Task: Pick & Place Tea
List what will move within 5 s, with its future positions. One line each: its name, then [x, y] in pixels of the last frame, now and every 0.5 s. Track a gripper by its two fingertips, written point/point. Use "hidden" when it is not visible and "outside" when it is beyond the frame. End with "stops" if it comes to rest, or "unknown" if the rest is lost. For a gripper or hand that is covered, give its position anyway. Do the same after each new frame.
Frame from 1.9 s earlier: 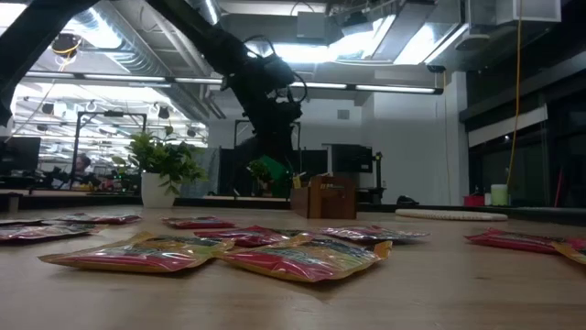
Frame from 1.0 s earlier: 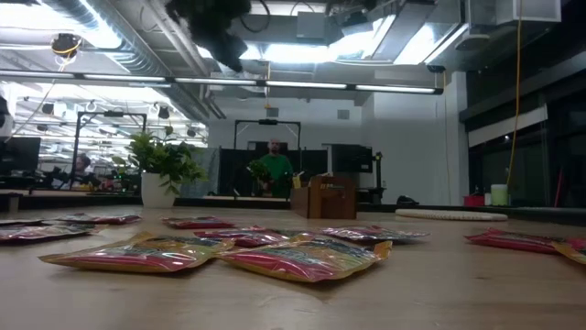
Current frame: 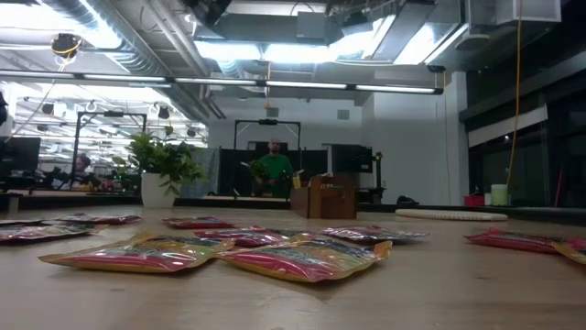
robot's left gripper: outside outside outside outside outside [316, 18]/[315, 3] [320, 25]/[320, 11] [320, 27]/[321, 13] [320, 27]/[321, 14] [319, 33]/[320, 20] [319, 37]/[321, 24]
robot's right gripper: outside outside/[494, 1] outside outside [563, 203]/[563, 203] outside [582, 225]/[582, 225] [578, 213]/[579, 213] [547, 207]/[548, 207] [506, 168]/[506, 168] [495, 170]/[495, 170]

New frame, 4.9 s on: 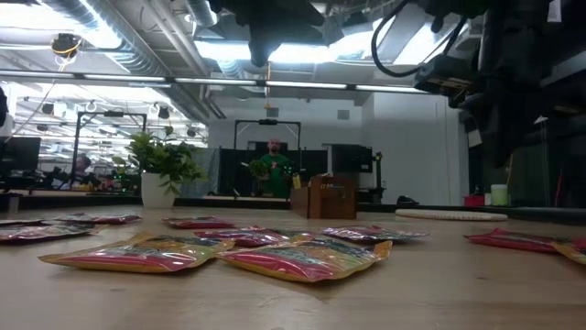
red tea packet: [524, 242] [524, 242] [524, 242] [524, 242] [524, 242] [524, 242] [528, 232] stops
robot's left gripper: [319, 37]/[321, 24] [320, 32]/[321, 18] [320, 4]/outside [320, 3]/outside [320, 4]/outside [320, 5]/outside [320, 5]/outside [312, 9]/outside [347, 74]/[323, 69] [382, 148]/[369, 155] [418, 166]/[412, 183]
robot's right gripper: [495, 170]/[496, 170] [482, 183]/[482, 184] [491, 190]/[492, 190] [569, 190]/[570, 190] outside outside [584, 256]/[584, 256] [584, 256]/[584, 256] [584, 256]/outside outside outside

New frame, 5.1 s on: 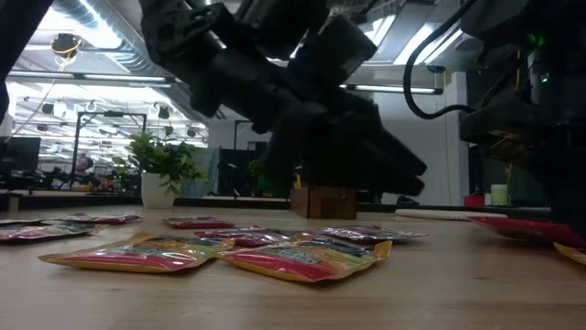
yellow and red tea packet: [306, 259] [306, 259] [299, 260] [298, 260] [298, 260] [298, 260] [298, 260] [298, 260] [296, 262] [289, 267] [289, 267]
robot's left gripper: [422, 169]/[417, 186] [457, 190]/[461, 216] [477, 190]/[484, 221] [487, 195]/[489, 217] [481, 212]/[481, 215] [474, 218]/[473, 222] [479, 200]/[473, 225] [472, 212]/[462, 239] [449, 203]/[446, 224] [442, 204]/[446, 204] [428, 223]/[443, 209]
robot's right gripper: outside outside outside outside outside outside outside outside [583, 256]/[584, 256] [582, 255]/[583, 256] [578, 255]/[579, 255]

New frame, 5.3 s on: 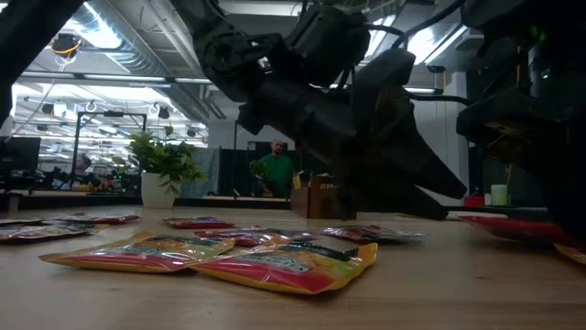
robot's left gripper: [445, 209]/[460, 188] [449, 213]/[467, 189] [450, 215]/[468, 192] [461, 218]/[476, 189] [453, 232]/[467, 204] [440, 220]/[453, 193] [432, 227]/[446, 201] [437, 228]/[455, 200] [436, 232]/[457, 207] [436, 232]/[457, 207] [438, 228]/[459, 202]
robot's right gripper: [573, 254]/[574, 254] [571, 254]/[572, 254] [566, 253]/[567, 253] [563, 252]/[564, 252] [556, 251]/[557, 251] [552, 250]/[553, 250] outside [582, 254]/[582, 254] [563, 250]/[563, 250] [572, 252]/[572, 252] [567, 250]/[567, 250]

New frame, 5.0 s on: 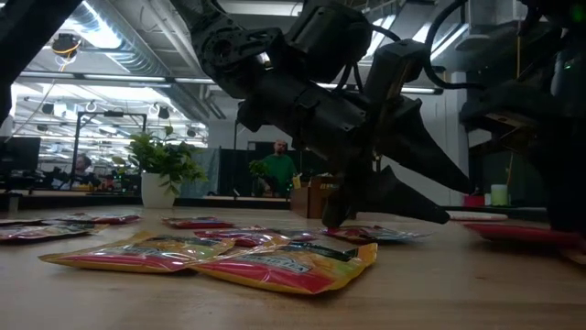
red tea packet: [524, 235] [526, 245] [526, 245] [526, 239] [526, 233] [526, 226] [496, 226] [481, 226] [475, 225] [471, 225] [467, 225]
robot's left gripper: [438, 228]/[459, 202] [445, 182]/[463, 152] [445, 134]/[467, 96] [443, 139]/[470, 98] [388, 119]/[409, 90] [383, 120]/[405, 89] [381, 121]/[406, 90] [370, 192]/[396, 165] [370, 196]/[401, 154] [369, 200]/[402, 154] [387, 228]/[424, 185]
robot's right gripper: [567, 250]/[567, 250] [525, 209]/[525, 209] [544, 183]/[544, 183] [561, 197]/[561, 197] [563, 216]/[563, 216] [565, 254]/[565, 254] [545, 260]/[545, 260] [532, 257]/[532, 257] [526, 256]/[526, 256] [521, 255]/[521, 255] [517, 254]/[517, 254]

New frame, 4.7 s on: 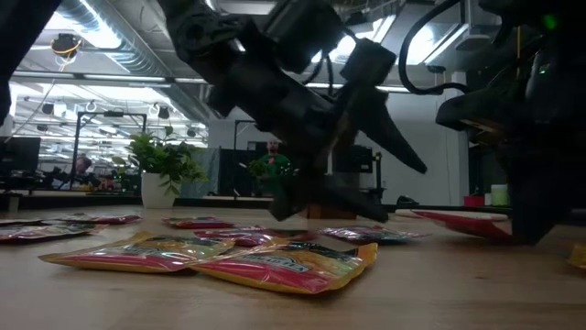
red tea packet: [469, 225] [467, 225] [466, 224] [467, 221] [467, 219] [466, 211] [455, 169] [393, 108] [364, 77] [356, 84] [350, 98]
robot's left gripper: [386, 215]/[422, 169] [389, 226]/[426, 183] [402, 211]/[438, 168] [407, 224]/[443, 180] [422, 206]/[435, 189] [428, 194]/[428, 194] [423, 146]/[423, 146] [372, 95]/[372, 95] [341, 67]/[341, 67] [336, 71]/[336, 71] [318, 61]/[318, 61]
robot's right gripper: [519, 254]/[519, 254] [515, 253]/[515, 253] [513, 252]/[513, 252] [513, 252]/[513, 252] [508, 251]/[508, 251] [489, 220]/[496, 223] [453, 112]/[459, 119] [419, 72]/[434, 94] [385, 64]/[403, 92] [368, 75]/[384, 101] [364, 70]/[379, 96]

